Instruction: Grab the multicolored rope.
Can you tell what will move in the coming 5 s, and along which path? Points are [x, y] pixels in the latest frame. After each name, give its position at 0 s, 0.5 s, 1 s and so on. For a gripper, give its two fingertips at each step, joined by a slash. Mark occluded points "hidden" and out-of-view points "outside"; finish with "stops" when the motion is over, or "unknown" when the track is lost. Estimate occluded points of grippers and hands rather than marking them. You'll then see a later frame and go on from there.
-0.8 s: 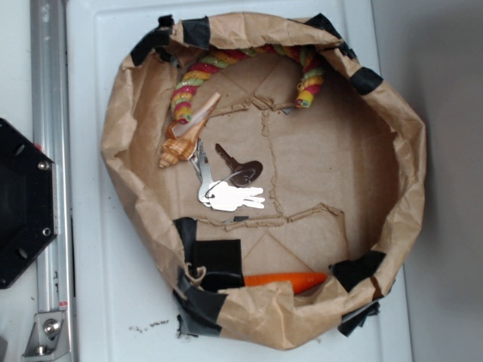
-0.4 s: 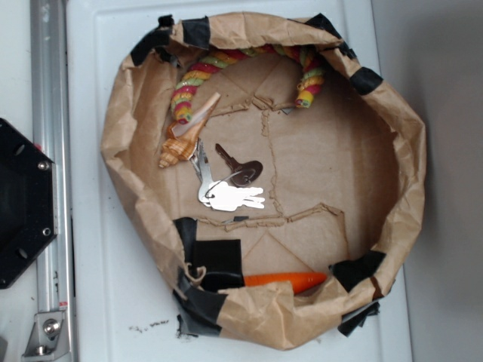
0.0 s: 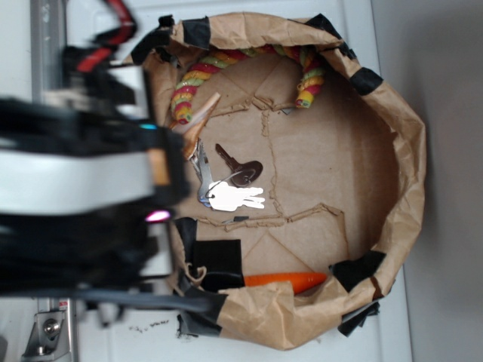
multicolored twisted rope: [241, 72] hidden hidden hidden hidden [241, 72] [241, 72] [241, 72] [241, 72] [238, 72] [230, 84]
robot's right gripper: [126, 116]/[141, 230] [247, 87]/[245, 169] [290, 53]/[284, 127] [299, 16]/[293, 92] [296, 14]/[307, 87] [281, 33]/[308, 96] [275, 23]/[306, 84] [275, 29]/[302, 73] [280, 37]/[295, 59] [275, 37]/[289, 58] [272, 39]/[286, 62]

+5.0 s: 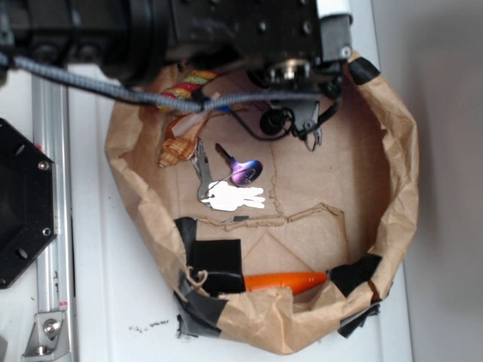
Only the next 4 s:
multicolored twisted rope: [230, 84] [230, 89] [232, 92] [233, 84] [234, 79] [235, 79] [236, 78] [237, 84] [239, 113]
robot's right gripper: [272, 39]/[286, 62] [270, 41]/[284, 67] [267, 27]/[298, 84] [264, 36]/[301, 98] [275, 43]/[319, 96] [281, 41]/[323, 93] [281, 47]/[314, 93] [287, 69]/[302, 92] [272, 113]/[281, 137]

